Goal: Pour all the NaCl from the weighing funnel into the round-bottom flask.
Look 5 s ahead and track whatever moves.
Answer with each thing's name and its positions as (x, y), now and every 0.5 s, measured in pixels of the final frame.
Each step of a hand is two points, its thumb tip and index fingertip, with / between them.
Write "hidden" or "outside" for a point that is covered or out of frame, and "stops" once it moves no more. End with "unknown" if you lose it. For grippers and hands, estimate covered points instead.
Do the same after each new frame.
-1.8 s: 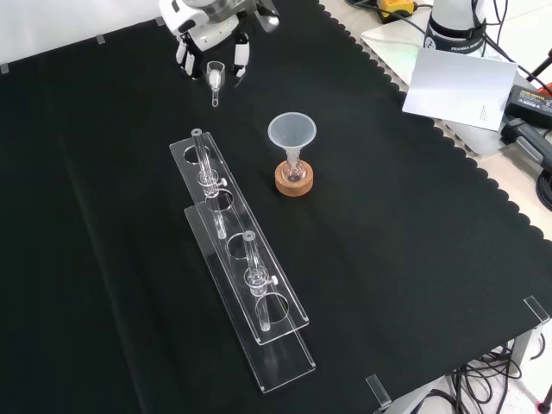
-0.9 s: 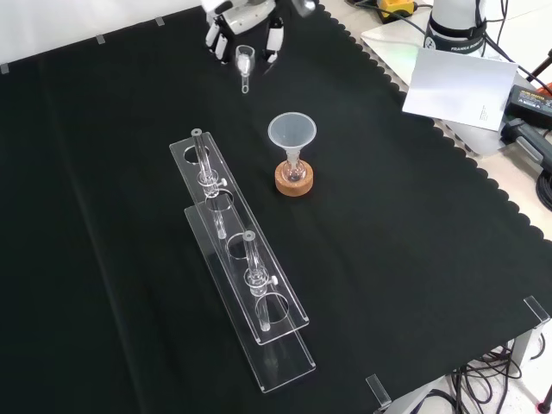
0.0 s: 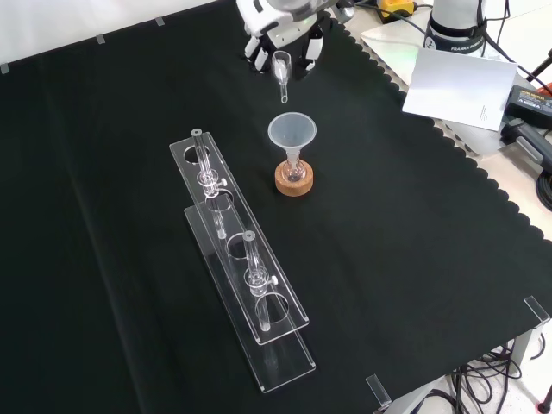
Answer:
clear glass weighing funnel: (282, 72) (283, 76) (284, 81) (281, 80) (280, 83) (282, 87) (284, 92) stops
white five-fingered robot hand: (298, 67)/(268, 67) (299, 74)/(270, 72) (299, 80)/(270, 77) (297, 78)/(267, 75) (297, 81)/(267, 78) (299, 85)/(268, 82) (301, 87)/(271, 84) (302, 88)/(272, 84) (303, 86)/(273, 83) stops

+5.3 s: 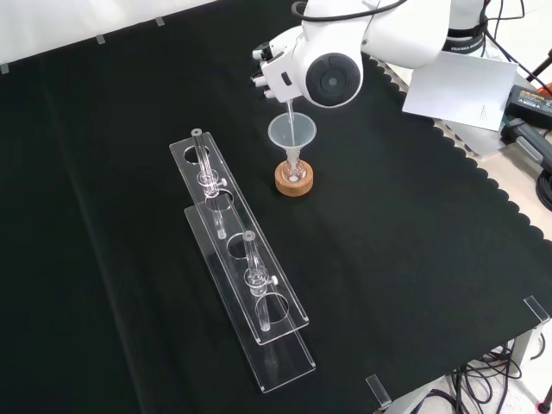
clear glass weighing funnel: (288, 93) (289, 93) (290, 94) (290, 94) (290, 95) (290, 95) (291, 96) (292, 96) (292, 93) (290, 89) (282, 80)
white five-fingered robot hand: (304, 83)/(273, 79) (304, 82)/(274, 78) (304, 81)/(275, 78) (304, 81)/(275, 77) (304, 81)/(275, 77) (305, 80)/(275, 77) (305, 80)/(276, 77) (306, 80)/(277, 76) (307, 79)/(277, 75) (305, 78)/(275, 75) (298, 71)/(267, 69)

